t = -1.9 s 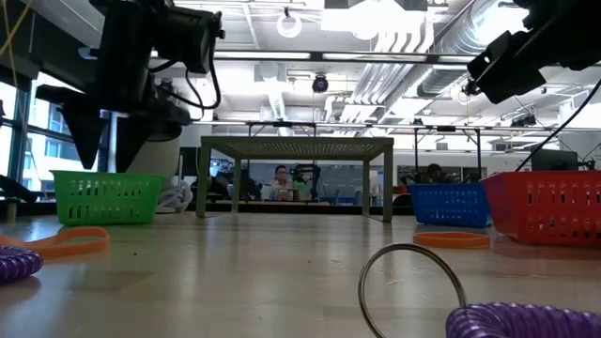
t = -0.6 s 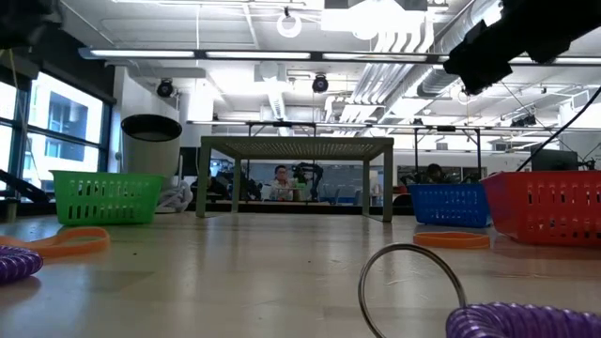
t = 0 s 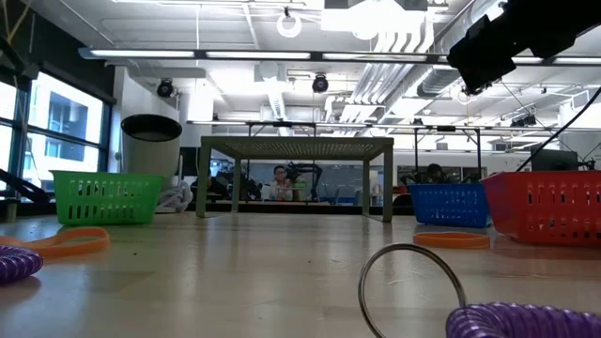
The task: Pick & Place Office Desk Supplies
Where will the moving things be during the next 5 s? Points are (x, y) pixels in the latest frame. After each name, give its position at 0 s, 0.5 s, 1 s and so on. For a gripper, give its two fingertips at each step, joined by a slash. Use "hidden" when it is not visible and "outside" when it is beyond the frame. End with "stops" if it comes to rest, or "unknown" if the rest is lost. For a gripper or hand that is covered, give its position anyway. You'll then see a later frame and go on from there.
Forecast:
robot's right gripper: (476, 40)/(449, 62) (473, 37)/(447, 59) (462, 7)/(437, 34) (455, 12)/(432, 37) (455, 12)/(433, 38) (456, 14)/(434, 40) (456, 14)/(434, 40) (457, 17)/(435, 42) (459, 24)/(437, 49) stops

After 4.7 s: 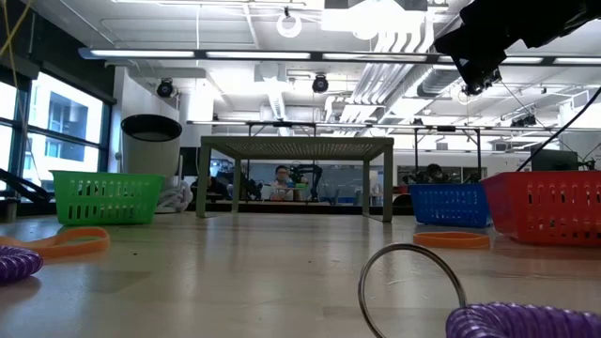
orange rubber wristband: hidden hidden hidden hidden hidden hidden hidden hidden (370, 1) hidden (433, 31)
robot's right gripper: (458, 22)/(436, 47) (458, 22)/(436, 47) (458, 23)/(436, 48) (459, 22)/(437, 47) outside/(446, 7) outside outside outside outside outside (406, 41)/(406, 41)

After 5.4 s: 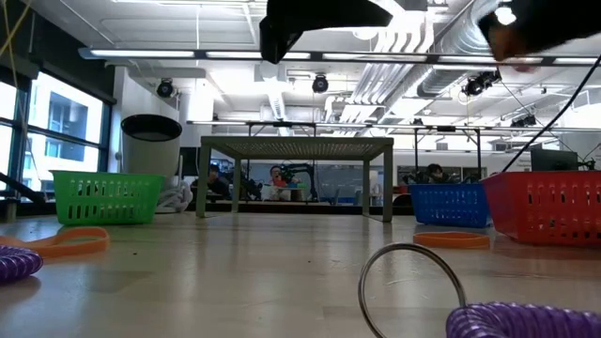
robot's left gripper: (388, 18)/outside (361, 54)/(386, 3) (345, 54)/outside (335, 41)/outside (331, 35)/outside (317, 15)/outside (310, 36)/outside (300, 27)/outside (290, 16)/outside stops
robot's right gripper: (494, 54)/(494, 54) (559, 147)/(559, 147) (570, 189)/(560, 189) (547, 162)/(528, 166) (458, 52)/(433, 63) (429, 192)/(410, 187) (419, 186)/(402, 183) (424, 218)/(405, 213) (428, 231)/(409, 225) (431, 248)/(414, 243) (419, 246)/(418, 245)

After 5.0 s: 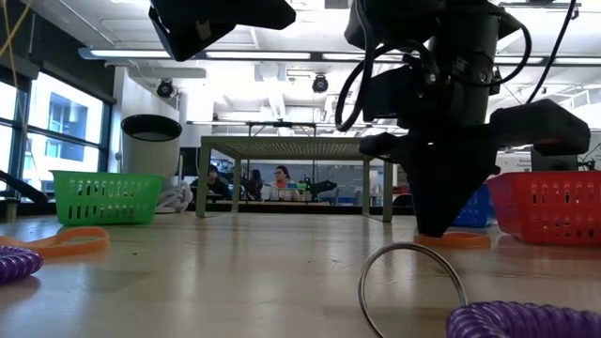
orange rubber wristband: (452, 240) (435, 219) (448, 165) (506, 110) (565, 54) (582, 78) (571, 155) hidden hidden hidden hidden
robot's left gripper: (288, 18)/outside (288, 18)/outside (276, 9)/outside (272, 6)/outside (279, 13)/outside (288, 23)/outside (290, 28)/outside (279, 43)/outside (273, 46)/outside (263, 42)/outside (256, 36)/outside
robot's right gripper: (419, 246)/(418, 245) (399, 209)/(398, 209) (425, 142)/(425, 141) (497, 76)/(497, 76) outside (593, 93)/(592, 94) (578, 130)/(576, 131) (584, 117)/(543, 128) outside outside outside

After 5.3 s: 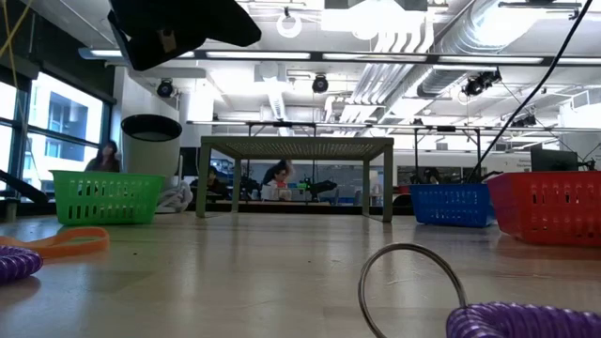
small orange tape dispenser: hidden hidden hidden hidden hidden hidden hidden hidden (456, 188) (454, 202) (454, 202)
robot's left gripper: (254, 34)/outside (254, 34)/outside (245, 24)/outside (244, 23)/outside (235, 16)/outside (232, 14)/outside (236, 15)/outside (262, 36)/outside (259, 34)/outside (258, 36)/outside (190, 80)/outside
robot's right gripper: outside outside outside outside outside outside (559, 40)/(559, 40) (456, 127)/(456, 127) (457, 182)/(457, 182) (454, 186)/(457, 185) (438, 135)/(444, 135)

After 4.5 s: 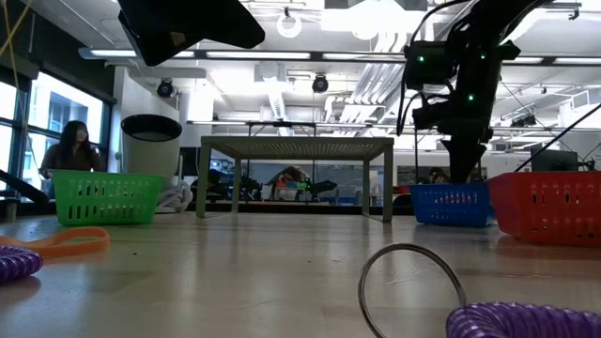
purple coil keychain: (13, 264) (13, 264) (13, 264) (13, 264) (11, 264) (10, 265) (11, 264) (11, 251) (55, 189) (273, 52) (322, 38)
robot's left gripper: (258, 36)/outside (190, 80)/outside outside outside outside outside outside outside outside (289, 19)/(290, 19) (305, 24)/(305, 23)
robot's right gripper: (454, 186)/(457, 185) (438, 135)/(444, 135) (431, 28)/(430, 42) outside/(424, 5) outside outside outside outside outside outside/(382, 35) outside/(356, 20)

